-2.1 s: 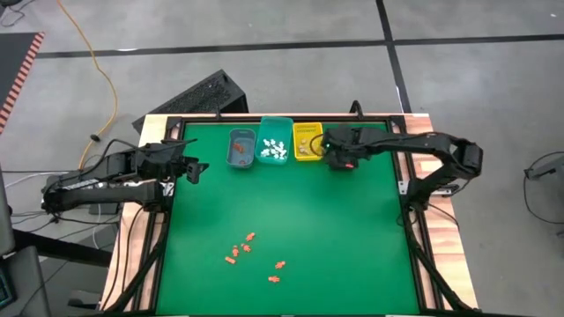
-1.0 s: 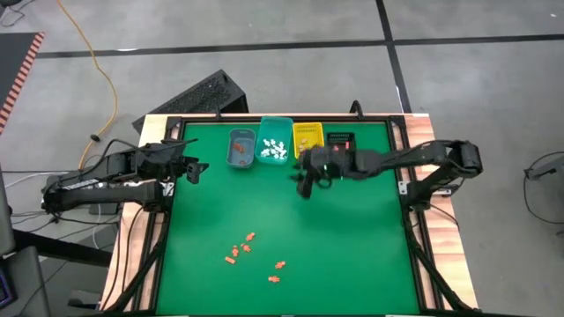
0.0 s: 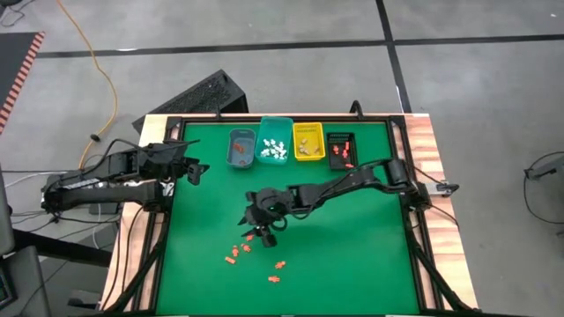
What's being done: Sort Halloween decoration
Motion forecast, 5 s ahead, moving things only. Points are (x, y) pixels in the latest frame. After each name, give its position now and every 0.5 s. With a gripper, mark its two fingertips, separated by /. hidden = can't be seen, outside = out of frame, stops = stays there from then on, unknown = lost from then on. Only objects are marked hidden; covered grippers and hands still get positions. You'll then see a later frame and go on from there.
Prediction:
orange toy figure: (250, 237) (250, 237) (250, 237) (249, 233) (248, 229) (249, 213) hidden hidden hidden hidden hidden
robot's right gripper: (242, 234)/(239, 224) (248, 242)/(243, 232) (250, 243)/(246, 234) (252, 237)/(250, 232) (251, 234)/(251, 234) (247, 218)/(247, 217) (274, 168)/(274, 168) (330, 144)/(330, 143) (343, 148)/(344, 147) (337, 148)/(346, 144) (293, 193)/(295, 184)

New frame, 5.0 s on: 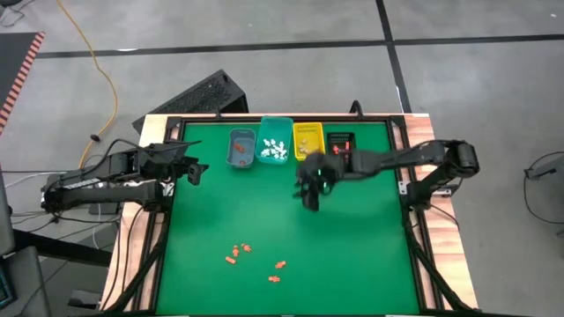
orange toy figure: (280, 264) (280, 264) (280, 264) (280, 264) (279, 262) (279, 261) (278, 260) (275, 246) (271, 230) (271, 182) hidden
robot's right gripper: (293, 193)/(295, 184) (285, 246)/(284, 235) (282, 265)/(278, 254) (281, 270)/(276, 260) (281, 267)/(279, 259) (281, 263)/(281, 262) (278, 257)/(278, 257) (273, 242)/(273, 242) (269, 229)/(269, 229) (269, 182)/(269, 182) (309, 142)/(310, 142)

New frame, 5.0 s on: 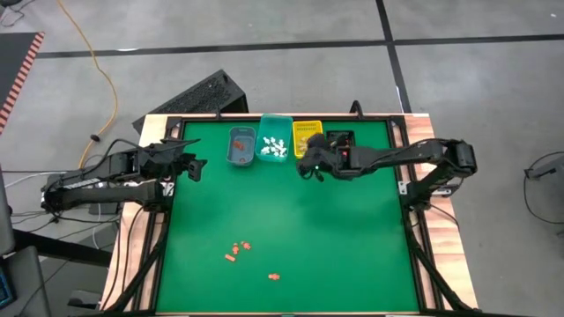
robot's left gripper: (197, 156)/(207, 161) (197, 155)/(207, 161) (198, 156)/(207, 163) (198, 156)/(207, 163) (198, 157)/(207, 163) (198, 157)/(208, 163) (198, 157)/(208, 163) (202, 163)/(210, 171) (203, 166)/(210, 176) stops
robot's right gripper: (309, 142)/(310, 142) (340, 134)/(340, 133) (336, 134)/(336, 134) (340, 135)/(343, 135) (326, 141)/(334, 138) (295, 176)/(298, 169) (297, 201)/(301, 193) (268, 213)/(273, 204) (238, 235)/(242, 226) (242, 244)/(247, 235) (241, 241)/(246, 232)

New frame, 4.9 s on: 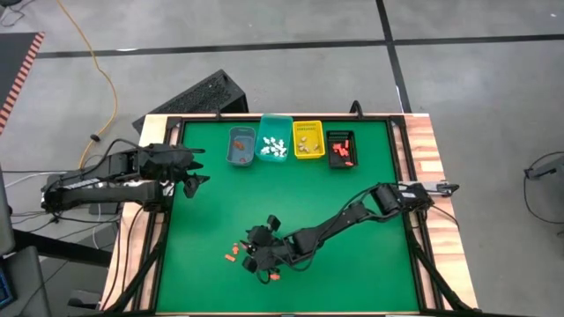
robot's left gripper: (204, 167)/(210, 178) (204, 167)/(210, 178) (204, 167)/(210, 178) (204, 167)/(210, 178) (204, 167)/(210, 178) (204, 167)/(210, 178) (204, 166)/(210, 176) (205, 160)/(212, 169) (205, 158)/(212, 166) (205, 154)/(213, 162) (204, 151)/(212, 158)
robot's right gripper: (241, 240)/(247, 231) (241, 245)/(246, 237) (245, 246)/(250, 240) (248, 245)/(248, 244) (239, 243)/(240, 242) (233, 222)/(233, 221) (238, 187)/(238, 186) (261, 140)/(261, 140) (306, 111)/(306, 111) (334, 109)/(334, 109) (340, 134)/(340, 134)

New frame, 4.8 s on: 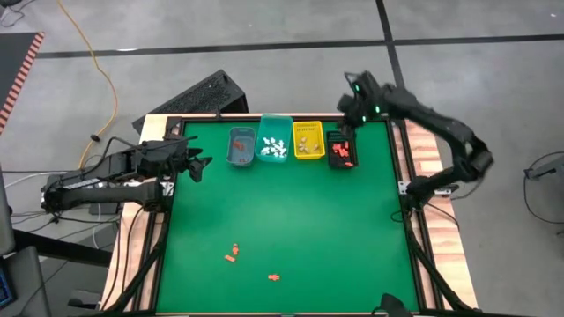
robot's right gripper: (335, 125)/(335, 125) (340, 142)/(341, 141) (339, 144)/(342, 141) (317, 161)/(319, 155) (300, 198)/(303, 192) (268, 246)/(270, 238) (266, 272)/(268, 264) (272, 279)/(274, 271) (273, 281)/(275, 273) (277, 277)/(278, 273) (276, 276)/(276, 275)

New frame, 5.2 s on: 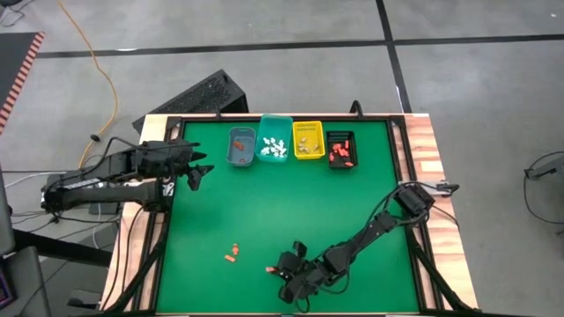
orange toy figure: (271, 269) (264, 232) (283, 184) hidden (336, 151) stops
robot's right gripper: (273, 271)/(273, 270) (266, 233)/(266, 233) (282, 185)/(282, 185) (322, 147)/(322, 147) (334, 139)/(334, 139) (333, 144)/(335, 143) (332, 148)/(339, 144) (293, 158)/(297, 150) (260, 214)/(262, 204) (233, 233)/(234, 223) (230, 249)/(231, 239)

